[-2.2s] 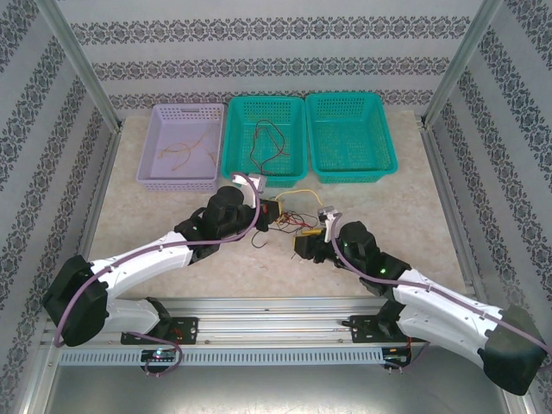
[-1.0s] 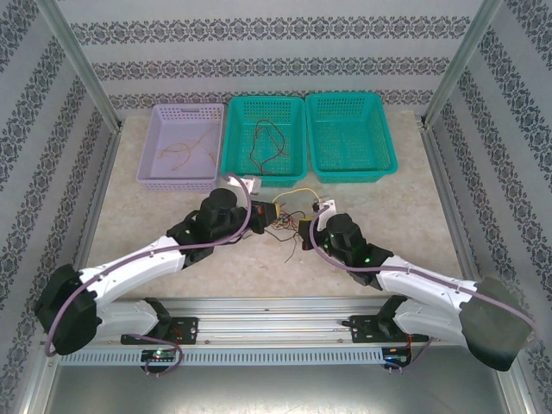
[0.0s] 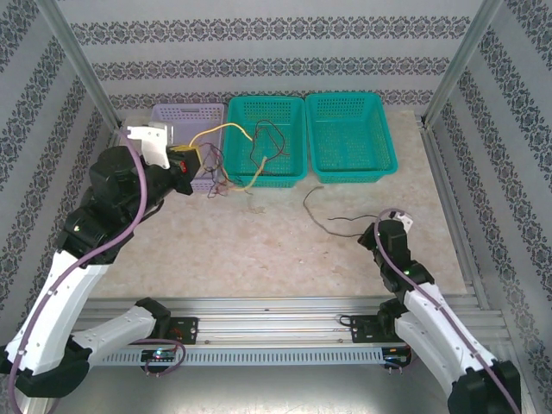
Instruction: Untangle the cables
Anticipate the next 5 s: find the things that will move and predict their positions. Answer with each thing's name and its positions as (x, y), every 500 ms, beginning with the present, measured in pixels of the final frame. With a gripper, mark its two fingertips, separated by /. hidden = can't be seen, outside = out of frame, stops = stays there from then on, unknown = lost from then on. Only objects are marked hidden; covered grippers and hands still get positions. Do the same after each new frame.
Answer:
yellow cable: (228, 159) (243, 173) (254, 179) (262, 177) (267, 174) (268, 172) (269, 170) (270, 169) (270, 169) (270, 169) (264, 174)
thick black cable: (336, 221) (341, 186) (342, 143) (339, 135) (338, 146) (340, 151) (341, 157) stops
long thin black cable: (223, 180) (238, 206) (245, 216) (252, 213) (257, 210) (258, 210) (259, 210) (260, 210) (260, 210) (262, 209) (293, 207)
red cable: (216, 173) (240, 197) (250, 209) (257, 207) (262, 204) (264, 203) (266, 202) (267, 201) (267, 201) (267, 200) (271, 200)
short thin black cable: (212, 166) (232, 184) (245, 192) (253, 190) (257, 188) (259, 187) (261, 186) (261, 185) (261, 185) (262, 185) (279, 194)
robot's left gripper: (197, 149)/(197, 149) (212, 161)/(212, 161) (230, 168)/(230, 168) (239, 162)/(239, 162) (244, 165)/(244, 165) (245, 162)/(245, 162) (245, 159)/(245, 159) (246, 160)/(246, 160) (246, 160)/(246, 160) (245, 160)/(245, 160) (236, 164)/(236, 164)
robot's right gripper: (373, 227)/(373, 227) (372, 192)/(372, 192) (372, 118)/(372, 118) (362, 112)/(362, 112) (353, 115)/(366, 119) (315, 179)/(330, 179) (283, 223)/(297, 217) (274, 217)/(288, 211) (276, 210)/(282, 207) (280, 206)/(280, 206) (327, 196)/(327, 196)

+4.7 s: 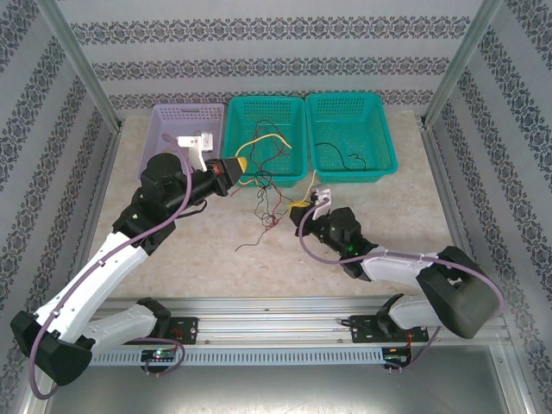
yellow cable: (270, 170) (260, 177) (242, 182) (208, 172) (195, 157) (234, 147) (273, 137) (233, 101) (202, 117) (186, 147) (183, 157)
long thin black cable: (264, 208) (312, 207) (332, 208) (339, 216) (341, 229) (341, 227) (341, 225) (339, 226) (336, 227) (330, 229) (326, 230)
red cable: (267, 199) (273, 200) (324, 209) (342, 226) (358, 243) (363, 236) (367, 230) (364, 232) (355, 232) (344, 234) (340, 235)
short thin black cable: (263, 185) (289, 199) (302, 209) (310, 214) (327, 227) (337, 226) (346, 225) (343, 229) (335, 231) (325, 237) (320, 240)
robot's left gripper: (244, 160)/(244, 160) (231, 169)/(231, 169) (208, 173)/(208, 173) (175, 167)/(175, 167) (145, 165)/(145, 165) (197, 135)/(197, 135) (252, 118)/(252, 118) (224, 95)/(224, 95) (161, 103)/(161, 103) (166, 140)/(166, 140) (156, 147)/(180, 140)
robot's right gripper: (290, 204)/(290, 204) (353, 196)/(353, 196) (392, 208)/(392, 208) (406, 213)/(406, 213) (412, 219)/(412, 219) (394, 208)/(394, 208) (386, 190)/(386, 190) (382, 191)/(382, 191) (371, 192)/(371, 192) (362, 193)/(362, 193) (356, 194)/(356, 194)

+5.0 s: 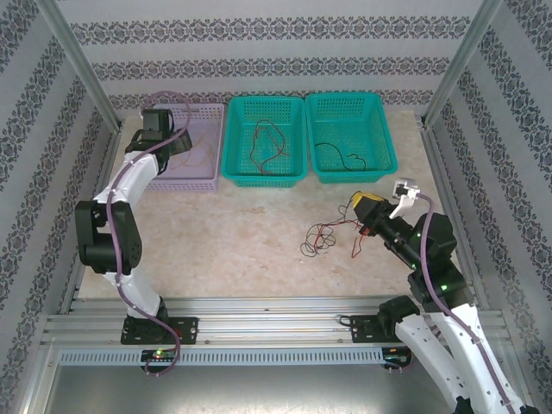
long thin black cable: (326, 230) (316, 229) (309, 226) (309, 229) (309, 233) (308, 235) stops
red cable: (340, 235) (329, 234) (319, 227) (319, 230) (318, 233) (317, 235) (315, 235) (313, 235) stops
short thin black cable: (320, 240) (310, 240) (303, 239) (304, 244) (306, 248) (306, 252) (305, 253) (303, 255) (303, 257) stops
robot's left gripper: (155, 146)/(180, 138) (165, 134)/(194, 124) (246, 203)/(268, 201) (284, 214)/(300, 218) (295, 223)/(306, 228) (295, 223)/(307, 229) (293, 227)/(303, 235) (305, 235)/(313, 244) (304, 237)/(309, 243) stops
robot's right gripper: (355, 194)/(355, 194) (341, 193)/(341, 193) (330, 185)/(330, 185) (322, 190)/(322, 190) stops

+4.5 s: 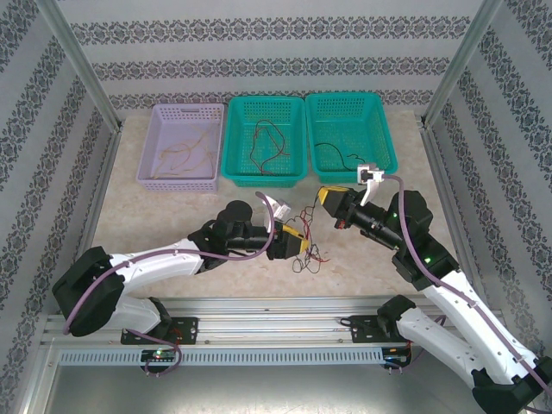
long thin black cable: (306, 239) (307, 239) (308, 238) (310, 237) (302, 239) (295, 240) (295, 238) (294, 237) (294, 237) (294, 237) (309, 222)
red cable: (310, 236) (310, 237) (309, 238) (306, 235) (301, 234) (299, 232) (298, 232) (298, 232) (297, 232) (297, 232) (307, 242)
robot's left gripper: (303, 237)/(308, 243) (302, 237)/(308, 244) (306, 247)/(310, 251) (306, 248)/(306, 248) (301, 248)/(301, 248) (297, 242)/(297, 242) (296, 242)/(296, 242) (296, 242)/(296, 242) (297, 243)/(297, 243) (297, 243)/(297, 243) (291, 243)/(298, 247)
robot's right gripper: (320, 191)/(320, 191) (319, 192)/(319, 192) (319, 192)/(319, 192) (338, 189)/(338, 189) (324, 199)/(331, 199) (298, 219)/(302, 218) (299, 221)/(306, 220) (301, 219)/(308, 218) (299, 216)/(304, 216) (305, 213)/(305, 213) (326, 195)/(326, 195)

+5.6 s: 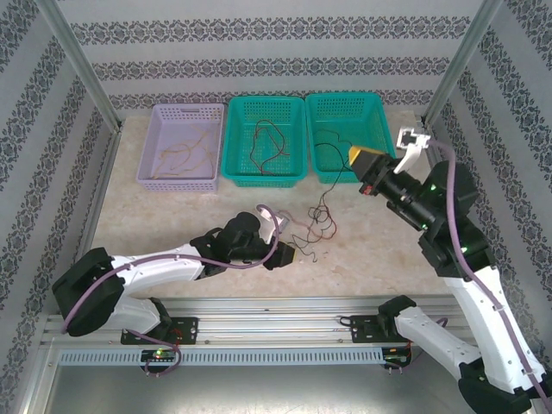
long thin black cable: (329, 177) (359, 136) (347, 116) (345, 103) (344, 122) (343, 141) (342, 160) (343, 159) (343, 159) (347, 152) (350, 152)
short thin black cable: (311, 236) (316, 226) stops
robot's left gripper: (292, 249)/(297, 252) (292, 249)/(301, 255) (292, 244)/(301, 251) (284, 245)/(295, 254) (283, 246)/(295, 256) (282, 244)/(296, 256) (276, 237)/(293, 253) (270, 237)/(290, 254) (270, 238)/(290, 255) (270, 238)/(290, 255) (271, 243)/(292, 259)
robot's right gripper: (352, 150)/(352, 150) (388, 69)/(388, 69) (383, 6)/(383, 6) (380, 13)/(380, 13) (358, 91)/(358, 91) (347, 116)/(363, 121) (327, 175)/(342, 178) (322, 179)/(332, 181) (328, 178)/(328, 178) (345, 136)/(345, 136) (334, 153)/(349, 157)

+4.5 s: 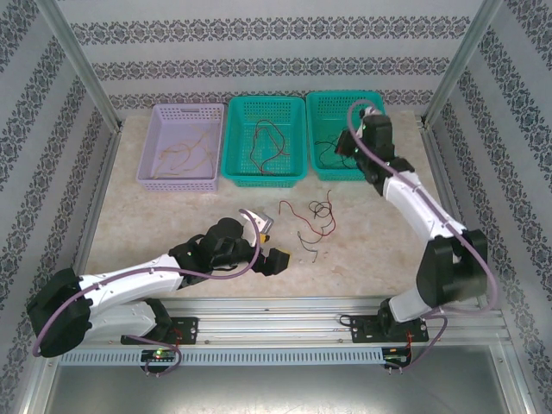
red cable: (312, 217) (312, 217) (312, 217) (312, 217) (312, 217) (313, 217) (314, 217) (314, 215) (314, 213) (302, 203) (290, 194)
short thin black cable: (316, 226) (316, 226) (316, 226) (316, 226) (316, 226) (316, 226) (315, 227) (313, 228) (310, 229) (323, 225) (335, 221)
robot's left gripper: (270, 238)/(290, 255) (271, 243)/(292, 259) (283, 211)/(308, 217) (278, 219)/(301, 224) (279, 217)/(301, 221) (285, 206)/(309, 208) (290, 210)/(303, 211) (299, 205)/(299, 205) (301, 187)/(302, 187) (303, 186)/(303, 186) (298, 184)/(298, 183)
robot's right gripper: (344, 137)/(344, 137) (334, 152)/(350, 156) (336, 200)/(352, 203) (344, 201)/(361, 204) (343, 211)/(359, 214) (342, 214)/(358, 217) (342, 215)/(358, 218) (318, 245)/(333, 246) (303, 251)/(317, 251) (299, 247)/(313, 247) (311, 232)/(311, 232)

